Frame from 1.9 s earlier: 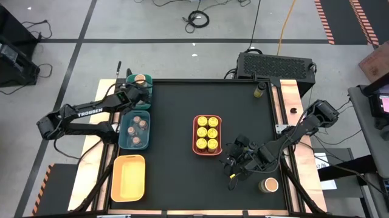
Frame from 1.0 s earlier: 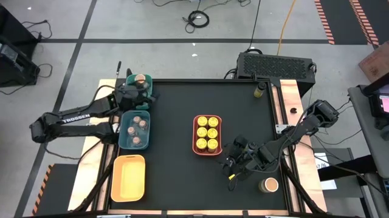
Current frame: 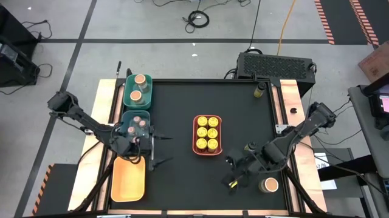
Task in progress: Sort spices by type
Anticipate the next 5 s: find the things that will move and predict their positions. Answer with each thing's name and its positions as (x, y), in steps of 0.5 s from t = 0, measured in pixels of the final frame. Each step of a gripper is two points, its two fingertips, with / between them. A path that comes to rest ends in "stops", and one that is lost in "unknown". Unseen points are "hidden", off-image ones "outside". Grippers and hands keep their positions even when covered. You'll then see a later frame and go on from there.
pink-lidded spice jar: (268, 185) hidden hidden hidden hidden hidden hidden (187, 102) (185, 103) (189, 101) (193, 100)
left gripper: (173, 138)/(173, 158) (174, 139)/(174, 159) (174, 139)/(174, 159) (174, 139)/(174, 159) (174, 139)/(174, 159) (172, 133)/(173, 152) (167, 119)/(171, 136) (162, 106)/(168, 121) (154, 99)/(162, 113) stops
right gripper: (226, 164)/(221, 181) (249, 175)/(245, 191) (262, 177)/(259, 193) (266, 179)/(263, 192) (255, 176)/(251, 188) (235, 159)/(232, 171) (210, 123)/(210, 136) (188, 95)/(191, 108) (184, 97)/(187, 108) (188, 95)/(191, 107) (192, 94)/(194, 106)

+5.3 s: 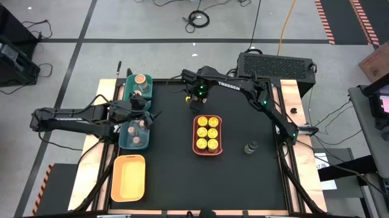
left gripper: (154, 97)/(162, 111) (154, 97)/(162, 112) (154, 97)/(162, 112) (154, 97)/(163, 111) (154, 97)/(163, 111) (166, 99)/(173, 113) (180, 95)/(187, 108) (188, 90)/(195, 101) (189, 89)/(197, 100) (191, 89)/(197, 101) (193, 90)/(199, 102)
right gripper: (193, 94)/(195, 106) (193, 94)/(195, 106) (193, 94)/(194, 106) (191, 91)/(191, 108) (190, 90)/(190, 106) (203, 82)/(204, 99) (219, 89)/(219, 105) (227, 104)/(226, 120) (227, 109)/(225, 125) stops

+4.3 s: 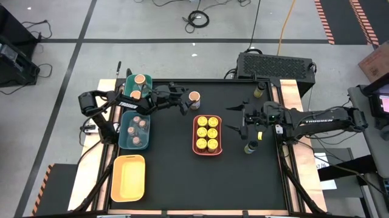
pink-lidded spice jar: (194, 101) (194, 101) (194, 101) (194, 100) (194, 99) (194, 98) (175, 86) (154, 84) (148, 87) (145, 90) (143, 93)
left gripper: (190, 89)/(197, 101) (192, 90)/(198, 102) (194, 91)/(200, 103) (196, 92)/(200, 104) (195, 92)/(199, 103) (194, 93)/(198, 101) (174, 82)/(179, 91) (152, 80)/(159, 88) (145, 82)/(153, 90) (142, 85)/(150, 92) (139, 86)/(147, 94)

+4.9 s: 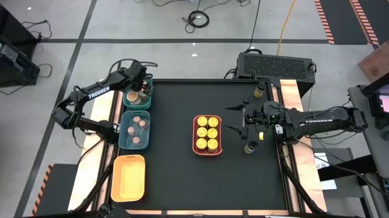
left gripper: (139, 87)/(147, 94) (137, 83)/(148, 91) (136, 79)/(148, 87) (153, 78)/(165, 87) (184, 91)/(189, 104) (207, 117)/(205, 135) (219, 132)/(216, 151) (224, 132)/(221, 151) (230, 133)/(226, 151) (245, 135)/(239, 152) (259, 138)/(251, 154)
right gripper: (225, 108)/(223, 125) (225, 108)/(223, 125) (225, 108)/(223, 125) (226, 107)/(223, 122) (226, 105)/(223, 119) (228, 110)/(224, 123) (231, 121)/(228, 134) (235, 135)/(238, 147) (239, 148)/(249, 161) (242, 154)/(255, 168) (242, 152)/(254, 168)

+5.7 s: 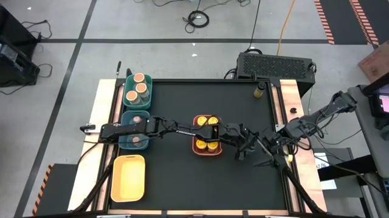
black-capped bottle with blue label: (250, 148) (250, 148) (250, 147) (249, 147) (238, 135) (225, 124) (192, 120) (160, 133) (145, 152) (136, 163) (136, 163)
left gripper: (258, 141)/(253, 153) (257, 141)/(252, 152) (256, 141)/(252, 151) (255, 142)/(251, 151) (244, 130)/(239, 140) (230, 119)/(225, 128) (199, 115)/(193, 123) (166, 126)/(159, 134) (150, 144)/(142, 153) (141, 156)/(135, 165) (141, 159)/(137, 169)
right gripper: (240, 150)/(252, 165) (240, 149)/(251, 165) (240, 149)/(251, 165) (239, 149)/(250, 165) (245, 146)/(256, 161) (248, 143)/(260, 159) (244, 141)/(253, 158) (240, 134)/(248, 151) (239, 123)/(242, 139) (236, 116)/(236, 131) (232, 115)/(231, 129)

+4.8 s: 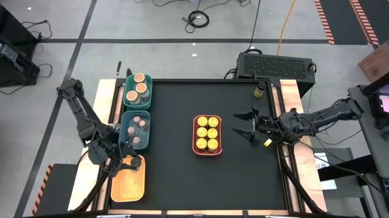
left gripper: (140, 159)/(136, 168) (142, 159)/(138, 169) (142, 159)/(138, 169) (143, 159)/(138, 171) (143, 160)/(137, 173) (149, 147)/(144, 161) (159, 126)/(157, 140) (170, 109)/(169, 122) (179, 105)/(179, 118) stops
right gripper: (233, 115)/(232, 129) (230, 114)/(229, 128) (230, 113)/(229, 126) (230, 112)/(229, 125) (230, 112)/(229, 125) (236, 107)/(233, 119) (245, 98)/(240, 109) (253, 89)/(245, 98) (259, 83)/(248, 90) (264, 85)/(251, 90) (264, 85)/(253, 90)

